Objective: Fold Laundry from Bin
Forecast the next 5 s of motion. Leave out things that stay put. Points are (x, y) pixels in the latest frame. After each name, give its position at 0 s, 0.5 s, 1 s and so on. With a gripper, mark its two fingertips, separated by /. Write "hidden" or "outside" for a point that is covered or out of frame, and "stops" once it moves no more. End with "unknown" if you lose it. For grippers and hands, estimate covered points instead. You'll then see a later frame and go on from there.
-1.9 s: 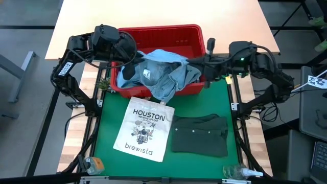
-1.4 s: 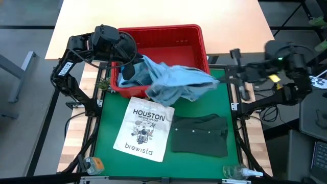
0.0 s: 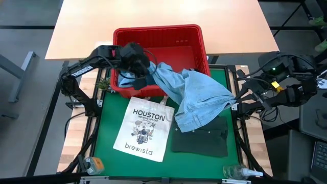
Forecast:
light blue jeans: (184, 94) (184, 94) (184, 94) (184, 93) (183, 92) (181, 92) (178, 97) (176, 103) (175, 107) (172, 110) (170, 109)
robot's left gripper: (150, 73)/(150, 75) (158, 76)/(157, 82) (160, 76)/(159, 82) (162, 77)/(162, 77) (155, 81)/(155, 81) (148, 98)/(148, 98) (142, 124)/(142, 124) (142, 140)/(142, 140) (137, 153)/(137, 153) (137, 158)/(137, 158) (139, 155)/(139, 155)
robot's right gripper: (233, 103)/(232, 102) (233, 103)/(232, 102) (233, 102)/(232, 101) (228, 92)/(228, 91) (227, 82)/(227, 81) (233, 65)/(233, 64) (232, 69)/(233, 68) (231, 81)/(231, 79) (229, 85)/(229, 84) (224, 92)/(223, 91) (223, 84)/(223, 83)

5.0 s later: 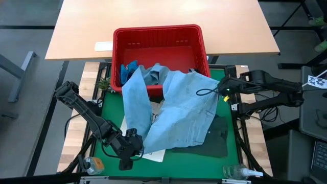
light blue jeans: (170, 109) (169, 108) (165, 109) (165, 109) (165, 109) (165, 109) (165, 109) (165, 109) (165, 109) (168, 111) (174, 115)
robot's left gripper: (139, 155)/(139, 155) (139, 155)/(139, 155) (140, 154)/(140, 154) (140, 153)/(140, 153) (141, 153)/(141, 153) (141, 152)/(141, 152) (141, 152)/(141, 152) (141, 152)/(141, 152) (141, 152)/(141, 152) (141, 152)/(141, 152) (146, 157)/(146, 157)
robot's right gripper: (223, 84)/(223, 83) (225, 82)/(224, 80) (224, 84)/(224, 78) (216, 108)/(215, 102) (206, 124)/(205, 118) (211, 141)/(210, 135) (204, 149)/(204, 143) (197, 150)/(197, 144) (195, 147)/(195, 146) (204, 145)/(204, 144) (222, 152)/(221, 151)

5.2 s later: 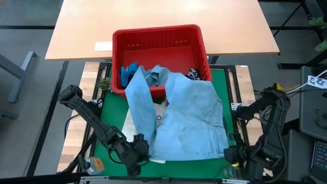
clear spray bottle: (239, 172) (239, 173) (239, 173) (239, 173) (238, 170) (237, 166) (237, 163) stops
robot's left gripper: (149, 161)/(149, 161) (150, 164)/(150, 164) (151, 161)/(150, 165) (150, 161)/(150, 165) (143, 140)/(143, 143) (139, 112)/(139, 115) (128, 94)/(130, 95) (126, 89)/(128, 91) (122, 88)/(127, 91) (127, 89)/(131, 91) (134, 90)/(137, 91)
robot's right gripper: (228, 157)/(228, 156) (229, 159)/(229, 157) (229, 159)/(228, 156) (229, 161)/(228, 154) (227, 159)/(225, 152) (221, 154)/(218, 148) (215, 149)/(212, 143) (212, 147)/(209, 141) stops

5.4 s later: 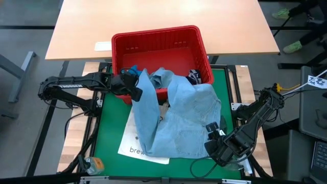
robot's left gripper: (139, 90)/(139, 90) (139, 94)/(139, 94) (129, 107)/(131, 109) (131, 104)/(135, 107) (141, 104)/(142, 105) (153, 107)/(153, 107) (153, 122)/(153, 122) (154, 132)/(154, 132) (156, 133)/(156, 133) (156, 133)/(156, 133) (155, 132)/(154, 136)
robot's right gripper: (210, 145)/(208, 140) (209, 145)/(206, 140) (208, 146)/(206, 140) (208, 146)/(205, 140) (207, 145)/(205, 140) (199, 135)/(198, 129) (181, 120)/(181, 115) (166, 125)/(165, 119) (161, 130)/(159, 125) (159, 124)/(157, 120) (159, 123)/(158, 122)

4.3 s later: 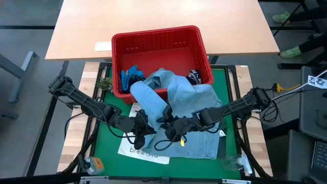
robot's left gripper: (156, 133)/(156, 133) (156, 132)/(156, 134) (141, 132)/(141, 136) (134, 124)/(135, 129) (133, 107)/(134, 111) (136, 99)/(137, 104) (138, 99)/(139, 103) (138, 96)/(139, 100) (139, 95)/(139, 97) (139, 94)/(139, 94) (133, 91)/(133, 91)
robot's right gripper: (159, 124)/(157, 120) (158, 123)/(158, 123) (160, 123)/(160, 123) (161, 125)/(161, 124) (161, 126)/(161, 125) (161, 126)/(161, 125) (161, 126)/(161, 125) (161, 126)/(161, 125) (161, 126)/(161, 125) (161, 125)/(161, 125) (156, 125)/(156, 124)

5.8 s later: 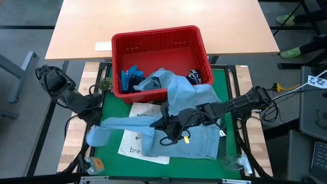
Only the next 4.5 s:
light blue jeans: (170, 122) (161, 124) (152, 126) (149, 126) (149, 126) (155, 125) (162, 125) (168, 123) (171, 123) (173, 123)
robot's left gripper: (96, 126)/(96, 126) (78, 136)/(78, 136) (50, 141)/(50, 141) (36, 136)/(36, 136) (36, 136)/(36, 136) (52, 137)/(52, 137) (82, 135)/(82, 135) (111, 127)/(111, 127) (142, 135)/(142, 135) (153, 146)/(154, 147)
robot's right gripper: (152, 130)/(152, 129) (154, 129)/(152, 125) (169, 134)/(166, 130) (169, 134)/(165, 130) (168, 134)/(165, 130) (152, 139)/(149, 135) (151, 134)/(148, 129) (151, 132)/(148, 127) (159, 128)/(156, 122) (166, 127)/(163, 122)

